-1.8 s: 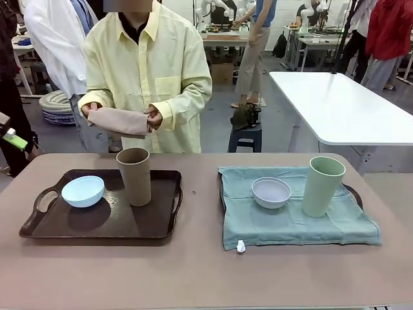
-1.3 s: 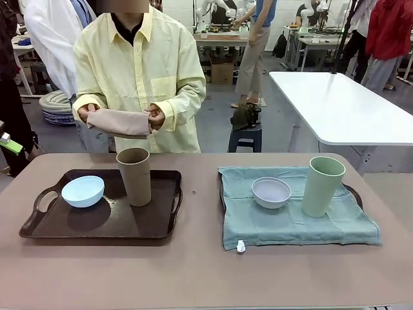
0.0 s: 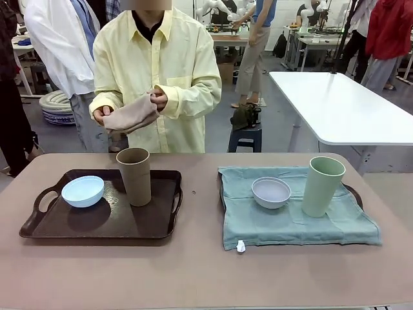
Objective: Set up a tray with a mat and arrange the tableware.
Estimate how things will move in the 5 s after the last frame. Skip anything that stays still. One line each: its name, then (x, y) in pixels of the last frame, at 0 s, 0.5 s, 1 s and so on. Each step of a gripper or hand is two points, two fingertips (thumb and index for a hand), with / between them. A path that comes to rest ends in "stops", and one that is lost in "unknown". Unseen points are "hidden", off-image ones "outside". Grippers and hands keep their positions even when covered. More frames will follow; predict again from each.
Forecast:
beige cloth mat: (134, 114) (146, 119) (148, 124) (145, 122) (146, 121) (152, 124) (154, 124) (155, 122) (156, 121) (156, 119) (149, 111)
hand on the left: (107, 114)/(103, 122) (119, 103)/(118, 115) (128, 98)/(123, 107) (135, 95)/(134, 103) (140, 94)/(143, 101) (140, 94)/(144, 103) (140, 92)/(144, 101) (131, 91)/(136, 100) (116, 90)/(123, 101) (103, 88)/(111, 101) (105, 71)/(110, 81)
hand on the right: (148, 92)/(151, 98) (144, 91)/(143, 95) (134, 95)/(132, 100) (142, 92)/(140, 99) (147, 92)/(149, 99) (146, 94)/(148, 101) (147, 91)/(149, 97) (161, 90)/(163, 95) (184, 93)/(183, 97) (203, 94)/(201, 99) (203, 105)/(200, 112)
robot's left gripper: outside outside outside outside outside (19, 154)/outside (23, 162)/outside (25, 167)/outside (34, 162)/outside (53, 151)/(18, 146) (64, 161)/(31, 158)
robot's right gripper: outside outside outside outside outside (369, 176)/(342, 161) (290, 182)/(255, 179) (278, 182)/(243, 179) (272, 170)/(240, 169) (219, 170)/(195, 174) (190, 168)/(172, 175)

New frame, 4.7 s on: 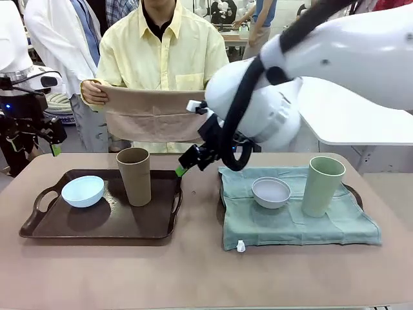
beige cloth mat: (156, 115) (144, 108) (143, 103) (142, 108) (148, 111) (158, 103) (160, 105) (152, 113) (147, 113) stops
hand on the left: (101, 86)/(108, 96) (108, 61)/(111, 71) (122, 42)/(121, 50) (142, 58)/(139, 65) (146, 65)/(143, 72) (141, 85)/(146, 90) (134, 79)/(139, 84) (135, 67)/(137, 72) (141, 70)/(138, 75) (141, 73)/(138, 78) (137, 77)/(137, 81)
hand on the right: (206, 92)/(204, 99) (201, 114)/(197, 121) (189, 113)/(185, 121) (152, 77)/(150, 83) (146, 67)/(148, 72) (152, 64)/(156, 68) (164, 73)/(166, 78) (160, 79)/(158, 85) (149, 75)/(145, 81) (145, 75)/(140, 81) (148, 78)/(145, 84)
robot's left gripper: (56, 155)/(23, 150) (63, 160)/(30, 157) (73, 155)/(41, 152) (88, 154)/(56, 152) (89, 160)/(58, 159) (89, 160)/(58, 158) (89, 160)/(59, 158) (89, 160)/(58, 158) (82, 166)/(51, 164) (73, 180)/(44, 178) (74, 184)/(46, 181)
robot's right gripper: (200, 170)/(179, 174) (189, 168)/(171, 174) (182, 165)/(168, 174) (163, 174)/(157, 185) (152, 179)/(151, 193) (154, 178)/(152, 193) (153, 179)/(151, 194) (157, 176)/(154, 191) (161, 171)/(157, 188) (151, 173)/(147, 190) (146, 173)/(142, 190)

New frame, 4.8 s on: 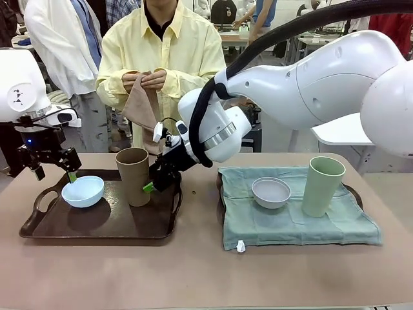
light blue bowl: (83, 191) (83, 191) (83, 191) (84, 189) (85, 188) (86, 186) (75, 156) (65, 126) stops
tall brown cup: (134, 176) (134, 176) (133, 176) (133, 175) (133, 175) (132, 175) (123, 144) (114, 112) stops
beige cloth mat: (144, 112) (146, 114) (149, 116) (151, 116) (152, 117) (154, 117) (151, 109) (148, 102) (130, 128) (111, 155) (103, 175)
hand on the left: (139, 75)/(138, 79) (133, 79)/(134, 84) (127, 83)/(130, 89) (116, 79)/(119, 85) (106, 75)/(108, 81) (96, 70)/(97, 77) (92, 57)/(95, 63) (88, 43)/(92, 50) (60, 85)/(64, 93) (31, 126)/(36, 136) (30, 148)/(32, 156)
hand on the right: (145, 76)/(141, 83) (154, 80)/(152, 86) (164, 85)/(163, 89) (177, 83)/(175, 88) (191, 81)/(188, 86) (204, 79)/(200, 85) (201, 72)/(197, 78) (198, 65)/(194, 72) (187, 101)/(183, 110) (176, 137)/(172, 149) (172, 154)/(170, 166)
robot's left gripper: (73, 182)/(44, 179) (76, 188)/(49, 185) (82, 196)/(54, 194) (76, 195)/(68, 195) (73, 194)/(71, 194) (73, 189)/(71, 189) (68, 175)/(67, 175) (49, 132)/(47, 132) stops
robot's right gripper: (149, 173)/(145, 190) (140, 173)/(137, 190) (135, 173)/(132, 190) (129, 182)/(129, 184) (132, 178)/(131, 187) (133, 175)/(132, 189) (127, 143)/(123, 156) (118, 113)/(112, 128) stops

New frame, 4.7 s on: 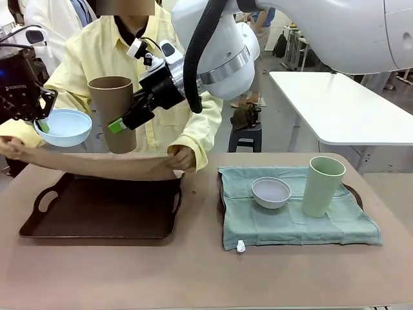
light blue bowl: (63, 127) (63, 127) (63, 127) (63, 127) (63, 127) (63, 127) (64, 143) (72, 169) (81, 176) (85, 183) (88, 189)
tall brown cup: (114, 114) (114, 114) (114, 114) (114, 114) (114, 114) (114, 114) (125, 130) (129, 161) (131, 172) (134, 174) (135, 174)
beige cloth mat: (103, 165) (102, 181) (102, 197) (101, 212) stops
hand on the left: (19, 143)/(25, 153) (37, 151)/(37, 159) (54, 159)/(49, 164) (71, 167)/(61, 170) (74, 159)/(71, 165) outside outside outside outside outside outside
hand on the right: (172, 152)/(167, 165) (172, 156)/(172, 166) (173, 161)/(177, 168) (174, 165)/(181, 170) (182, 160)/(185, 165) (196, 151)/(199, 155) outside outside outside outside outside
robot's left gripper: (46, 133)/(44, 133) (46, 133)/(44, 133) (46, 133)/(44, 133) (46, 133)/(44, 133) (46, 133)/(44, 133) (46, 133)/(44, 133) (50, 148)/(48, 149) (59, 175)/(57, 175) (69, 181)/(68, 181) (73, 189)/(72, 189) (76, 193)/(75, 194)
robot's right gripper: (118, 116)/(112, 129) (118, 116)/(112, 129) (118, 116)/(112, 129) (118, 116)/(112, 129) (118, 116)/(112, 129) (118, 116)/(112, 129) (126, 131)/(122, 145) (129, 162)/(130, 178) (130, 174)/(132, 191) (133, 173)/(135, 190) (134, 172)/(135, 189)

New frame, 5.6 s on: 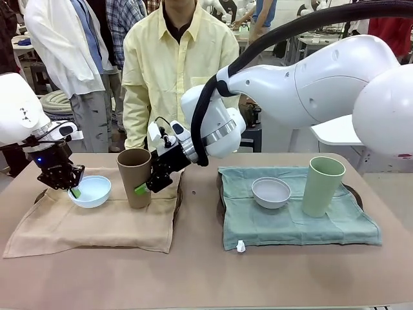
robot's left gripper: (78, 197)/(77, 197) (86, 194)/(66, 197) (86, 195)/(67, 198) (78, 182)/(51, 185) (64, 158)/(34, 157) (79, 146)/(47, 142) (76, 132)/(41, 130) (78, 137)/(44, 134) (78, 137)/(44, 134) (75, 129)/(40, 130) (68, 125)/(34, 134)
robot's right gripper: (134, 176)/(136, 192) (135, 177)/(137, 194) (148, 180)/(145, 196) (158, 180)/(153, 193) (188, 178)/(176, 189) (212, 153)/(185, 159) (221, 128)/(187, 136) (220, 133)/(188, 141) (220, 133)/(188, 141) (245, 125)/(211, 132) (307, 109)/(273, 102)

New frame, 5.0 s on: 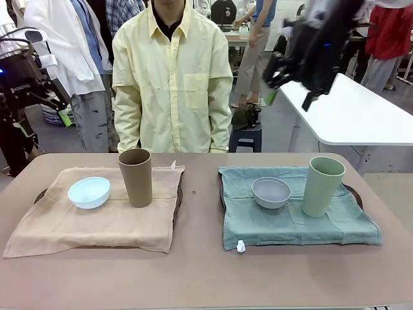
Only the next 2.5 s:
robot's left gripper: (68, 125)/(34, 134) (49, 90)/(24, 112) (39, 88)/(17, 114) (38, 84)/(18, 111) (0, 77)/outside outside
robot's right gripper: (307, 109)/(273, 102) (347, 127)/(323, 109) (356, 139)/(336, 120) (362, 144)/(345, 122) (407, 162)/(399, 130) (404, 176)/(399, 143)

